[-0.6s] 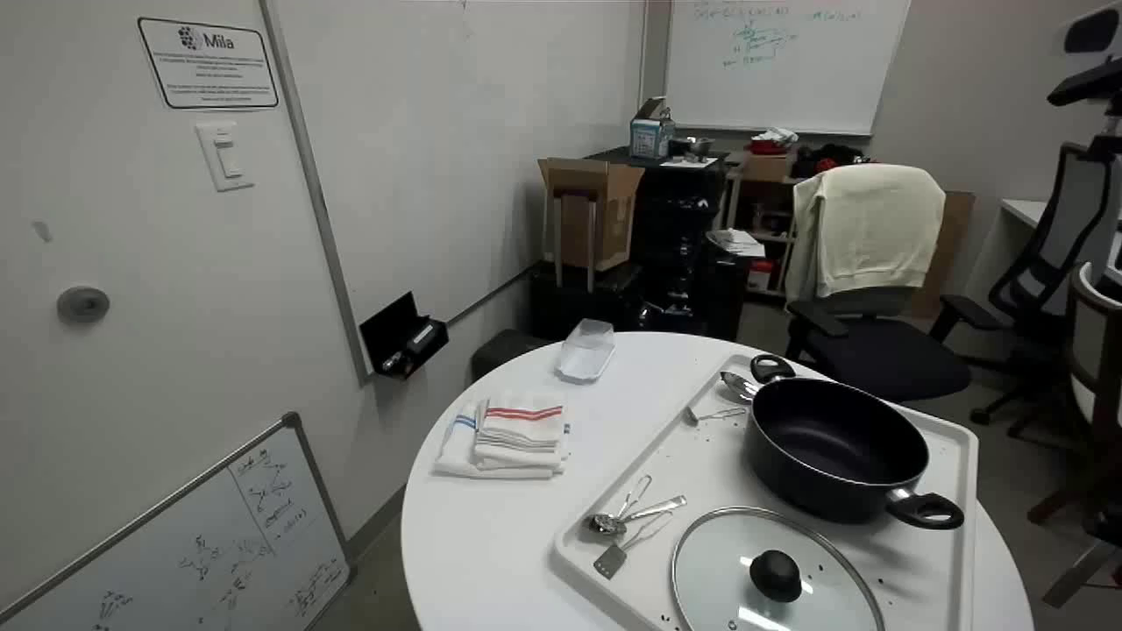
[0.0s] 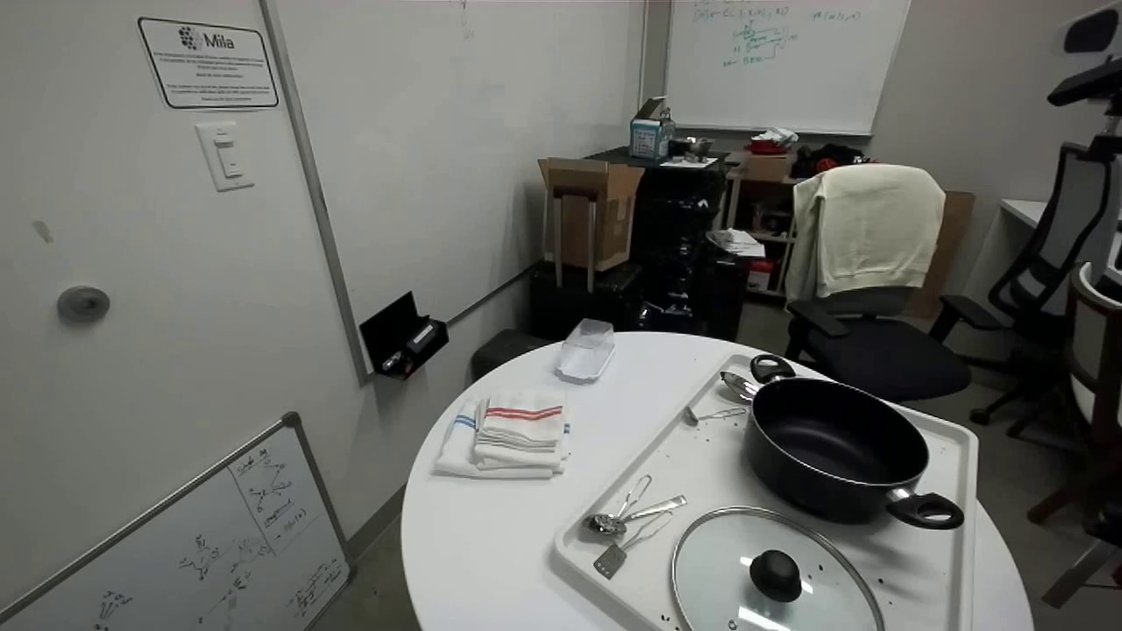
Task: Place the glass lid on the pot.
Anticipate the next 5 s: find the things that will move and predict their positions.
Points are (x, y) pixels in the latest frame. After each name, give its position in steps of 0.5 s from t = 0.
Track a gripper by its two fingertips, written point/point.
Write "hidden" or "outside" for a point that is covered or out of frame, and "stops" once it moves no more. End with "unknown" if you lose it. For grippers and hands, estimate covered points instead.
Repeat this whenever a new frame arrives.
gripper: outside (1039, 300)/(1051, 346) (926, 363)/(934, 409) (850, 420)/(858, 473) (794, 472)/(799, 529) (764, 515)/(769, 579) (772, 528)/(779, 593) (780, 535)/(788, 600) (781, 555)/(786, 590) (782, 554)/(786, 589) (783, 536)/(787, 570)

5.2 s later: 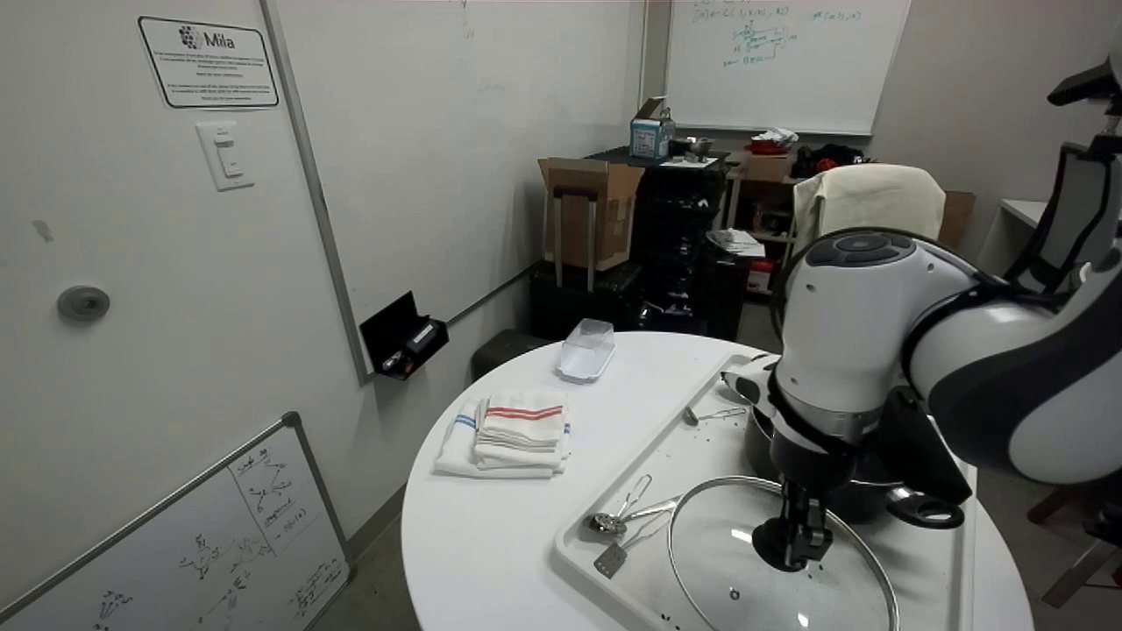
glass lid with black knob: (782, 563) (799, 523) (817, 483) (833, 445) (835, 439) (837, 433) stops
gripper: (786, 525)/(791, 560) (794, 482)/(798, 514) (823, 440)/(821, 465) (848, 411)/(838, 428) (863, 395)/(849, 408) (860, 395)/(843, 405) (851, 398)/(834, 408) (852, 399)/(834, 410) (856, 402)/(838, 412) (857, 403)/(835, 415) (855, 385)/(821, 404)

